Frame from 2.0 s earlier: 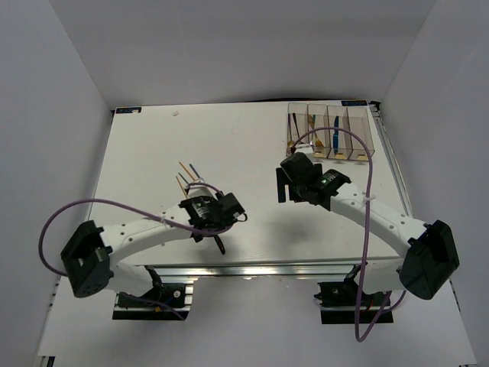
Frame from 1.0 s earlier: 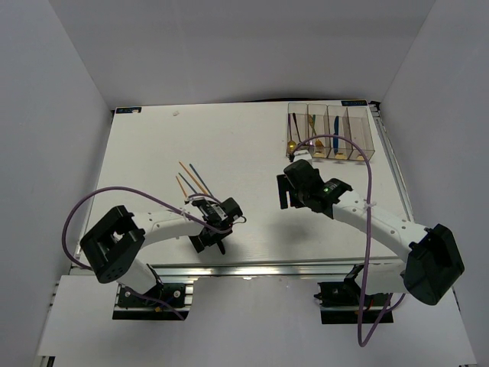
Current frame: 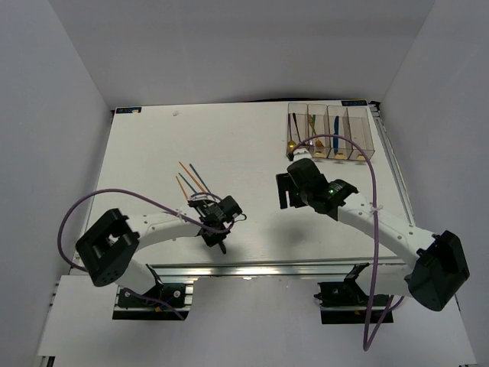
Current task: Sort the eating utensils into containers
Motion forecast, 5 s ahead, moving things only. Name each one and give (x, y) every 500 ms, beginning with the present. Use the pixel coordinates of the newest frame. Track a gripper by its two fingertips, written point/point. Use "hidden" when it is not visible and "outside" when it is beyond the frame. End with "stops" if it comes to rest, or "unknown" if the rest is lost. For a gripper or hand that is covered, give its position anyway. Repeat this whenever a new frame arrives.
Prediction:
black knife: (213, 228) (255, 208) (261, 205) (261, 205) (256, 207) (253, 208) (253, 208) (253, 208) (253, 208) (255, 213) (261, 213)
robot's left gripper: (219, 242)/(219, 242) (215, 243)/(216, 243) (211, 227)/(234, 219) (208, 228)/(231, 220) (194, 231)/(217, 223) (190, 234)/(213, 225) (189, 235)/(213, 227) (183, 231)/(208, 223) (148, 204)/(177, 195) (131, 207)/(158, 194) (139, 205)/(167, 194)
robot's right gripper: (282, 199)/(302, 194) (270, 203)/(290, 197) (275, 200)/(296, 191) (261, 199)/(278, 190) (258, 209)/(277, 205) (248, 226)/(268, 220) (249, 222)/(265, 218) (252, 221)/(256, 220) (251, 220)/(255, 219) (254, 223)/(257, 222) (262, 225)/(265, 224)

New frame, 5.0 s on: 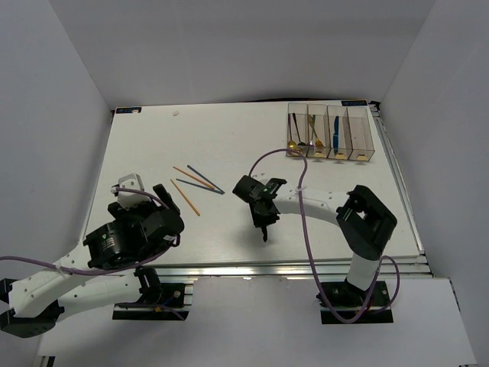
black knife: (261, 213) (265, 206) (281, 180) (300, 158) (321, 141) (343, 123) (340, 132) stops
robot's right gripper: (262, 225)/(265, 224) (267, 216)/(270, 215) (281, 193)/(284, 192) (299, 172)/(303, 172) (319, 139)/(323, 138) (343, 130)/(346, 130) (336, 133)/(348, 132) (297, 133)/(320, 129) (223, 172)/(227, 170) (209, 175)/(213, 172) (207, 180)/(210, 178)

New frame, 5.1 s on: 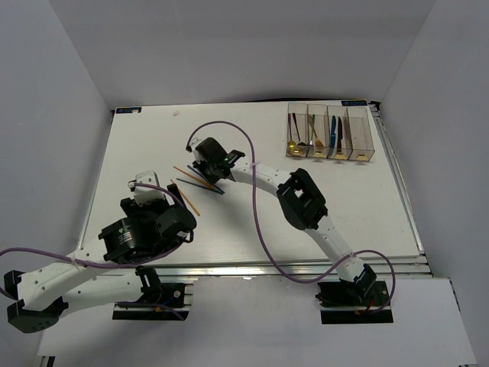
blue chopstick: (206, 179) (217, 181) (267, 138) (359, 123) (355, 133) stops
orange chopstick: (194, 178) (194, 178) (194, 178) (194, 178) (194, 178) (194, 178) (194, 178) (194, 178) (197, 176) (238, 136) (336, 125)
robot's right gripper: (207, 180)/(210, 177) (213, 181)/(213, 181) (268, 143)/(268, 143) (360, 123)/(360, 123) (353, 125)/(366, 126) (253, 129)/(266, 124) (208, 182)/(212, 179) (201, 180)/(205, 176) (205, 181)/(205, 181) (242, 148)/(242, 148) (349, 124)/(349, 124)

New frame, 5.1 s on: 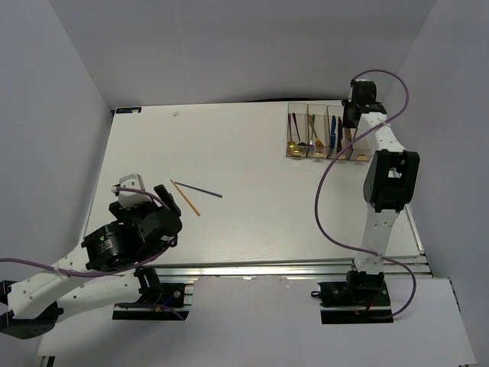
orange chopstick: (348, 124) (351, 133) stops
blue chopstick: (198, 190) (198, 190) (198, 190) (196, 205) (193, 231) (193, 231) (191, 232) (202, 225) (211, 221) (284, 177) (363, 124)
robot's left gripper: (141, 205)/(169, 195) (142, 204)/(171, 194) (143, 204)/(172, 195) (141, 205)/(170, 195) (142, 205)/(170, 195) (137, 207)/(166, 198) (129, 209)/(156, 197) (127, 209)/(152, 196) (126, 210)/(152, 196) (126, 210)/(152, 196) (131, 207)/(157, 194)
robot's right gripper: (350, 124)/(350, 124) (353, 133)/(360, 134) (294, 129)/(309, 127) (210, 189)/(215, 181) (215, 196)/(222, 188) (184, 220)/(206, 212) (185, 236)/(195, 234) (203, 230)/(204, 230) (213, 227)/(213, 227) (272, 189)/(272, 189) (368, 122)/(368, 122)

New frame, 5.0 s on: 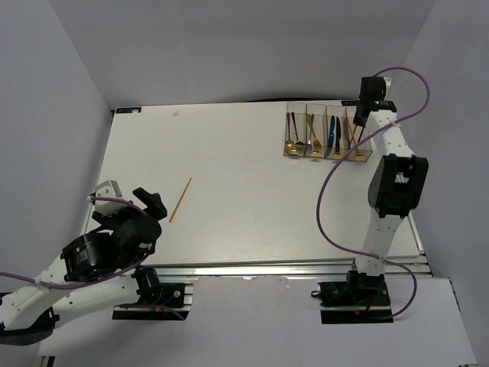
blue chopstick: (364, 123) (361, 130) (361, 137) (361, 137) (361, 137) (361, 137) (361, 137) (361, 137) (361, 137) (361, 137) hidden
orange chopstick: (180, 200) (180, 200) (180, 200) (180, 200) (180, 200) (180, 198) (190, 203) (213, 215) (224, 209) (256, 189) (308, 153)
robot's left gripper: (131, 207)/(157, 194) (137, 205)/(164, 194) (139, 204)/(167, 193) (151, 180)/(176, 170) (163, 194)/(186, 188) (174, 208)/(181, 206) (197, 211)/(197, 211) (215, 221)/(215, 221) (220, 221)/(220, 221) (188, 200)/(211, 193) (158, 193)/(185, 188)
robot's right gripper: (365, 124)/(365, 124) (363, 128)/(363, 128) (351, 127)/(362, 129) (292, 147)/(316, 147) (288, 190)/(309, 188) (280, 193)/(301, 191) (266, 200)/(283, 200) (235, 211)/(251, 214) (211, 210)/(225, 211) (258, 177)/(258, 177) (353, 126)/(353, 126)

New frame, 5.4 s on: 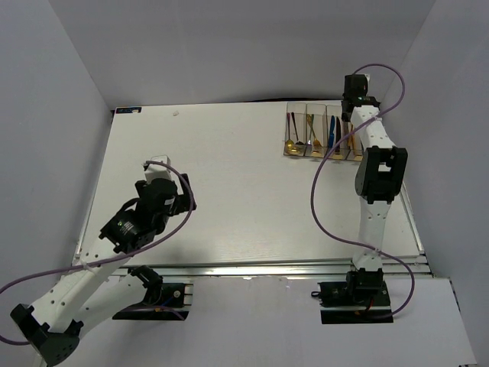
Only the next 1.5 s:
orange chopstick: (352, 122) (352, 126) (352, 131) (352, 135)
robot's left gripper: (163, 196)/(190, 193) (163, 196)/(190, 192) (156, 196)/(183, 190) (129, 183)/(157, 171)
robot's right gripper: (356, 119)/(356, 119) (362, 118)/(370, 119) (352, 116)/(375, 119) (338, 167)/(367, 168)

